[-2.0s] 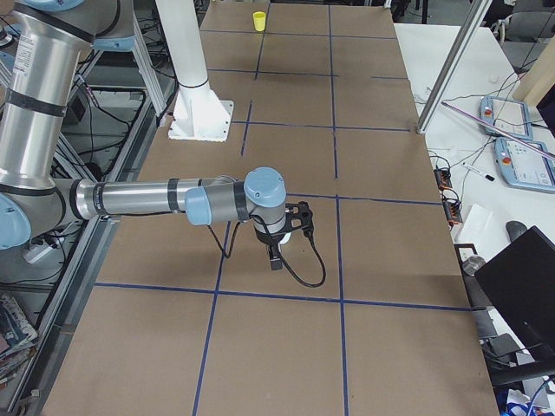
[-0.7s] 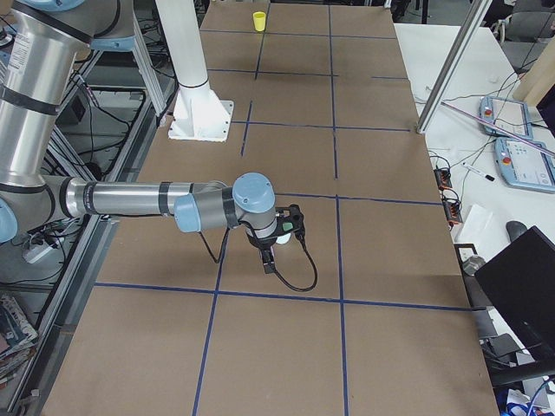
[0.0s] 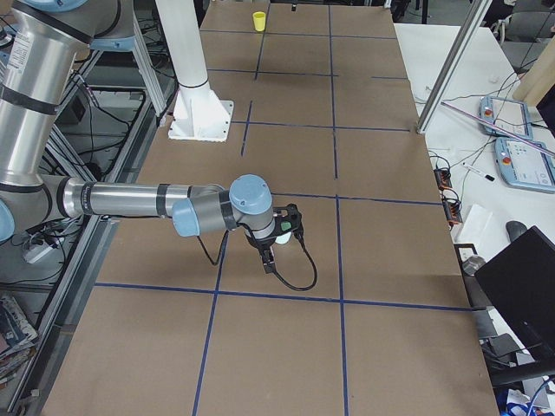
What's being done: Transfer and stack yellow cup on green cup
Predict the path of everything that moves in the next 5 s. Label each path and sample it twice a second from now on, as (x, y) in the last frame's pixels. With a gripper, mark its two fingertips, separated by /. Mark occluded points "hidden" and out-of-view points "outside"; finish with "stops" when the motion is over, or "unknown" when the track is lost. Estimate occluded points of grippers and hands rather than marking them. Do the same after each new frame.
robot's left gripper: (294, 5)/(293, 12) (290, 14)/(293, 24) (285, 21)/(293, 33) (279, 19)/(291, 28) (266, 17)/(280, 23) (259, 21)/(273, 23) (254, 22)/(266, 22) (251, 22)/(264, 21) (251, 22)/(263, 21) (251, 19)/(260, 18) (257, 10)/(266, 11)
robot's right gripper: (264, 239)/(271, 266) (264, 239)/(271, 266) (265, 238)/(271, 266) (267, 236)/(274, 264) (268, 233)/(277, 260) (269, 232)/(279, 259) (269, 232)/(278, 258) (268, 230)/(278, 256) (267, 228)/(277, 255) (268, 227)/(278, 254) (271, 225)/(281, 251)

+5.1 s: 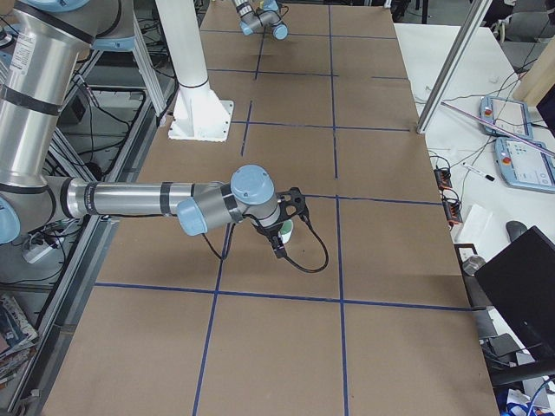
yellow cup: (263, 16) hidden hidden hidden (351, 50) (336, 73) hidden hidden hidden (289, 94) (288, 95)
robot's left gripper: (260, 8)/(269, 10) (290, 8)/(299, 12) (323, 19)/(332, 24) (346, 30)/(352, 38) (355, 52)/(357, 62) (344, 79)/(340, 86) (326, 93)/(319, 99) (314, 93)/(304, 98) (302, 89)/(291, 94) (295, 93)/(283, 97) (291, 94)/(279, 97)
robot's right gripper: (271, 224)/(282, 251) (272, 221)/(283, 247) (273, 219)/(284, 245) (276, 213)/(289, 238) (290, 196)/(306, 219) (310, 167)/(323, 191) (322, 131)/(330, 155) (315, 96)/(318, 118) (301, 84)/(301, 105) (291, 82)/(291, 103) (290, 83)/(290, 104)

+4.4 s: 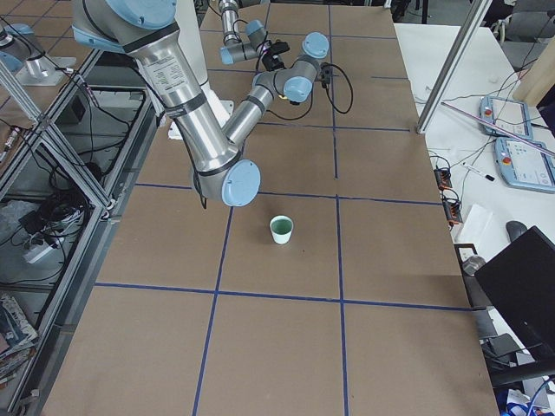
yellow cup: (290, 94) (288, 94) (286, 95) (286, 95) (286, 95) (286, 95) (288, 98) (293, 109) (302, 131) (307, 155) (298, 181)
robot's left gripper: (296, 92)/(285, 96) (291, 94)/(279, 97) (289, 94)/(277, 98) (288, 94)/(276, 98) (288, 94)/(276, 97) (289, 92)/(274, 96) (290, 91)/(273, 96) (291, 90)/(275, 95) (291, 91)/(275, 95) (291, 99)/(278, 104) (291, 101)/(280, 106)
robot's right gripper: (292, 82)/(292, 103) (290, 83)/(291, 103) (285, 83)/(286, 103) (283, 85)/(283, 104) (282, 93)/(282, 100) (282, 96)/(282, 98) (285, 99)/(285, 100) (294, 114)/(294, 115) (309, 136)/(309, 137) (296, 170)/(296, 171) (280, 206)/(280, 207)

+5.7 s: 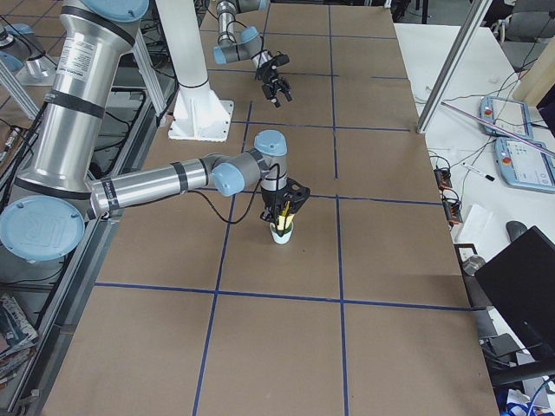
robot's left gripper: (290, 102)/(279, 107) (290, 102)/(279, 107) (289, 104)/(280, 109) (299, 96)/(293, 101) (316, 62)/(312, 67) (324, 35)/(318, 39) (324, 18)/(318, 23) (320, 1)/(314, 8) outside outside outside
robot's right gripper: (277, 223)/(277, 224) (280, 220)/(273, 229) (286, 204)/(271, 223) (288, 200)/(275, 222) (285, 215)/(276, 241) (277, 229)/(275, 257) (275, 232)/(274, 260) stops

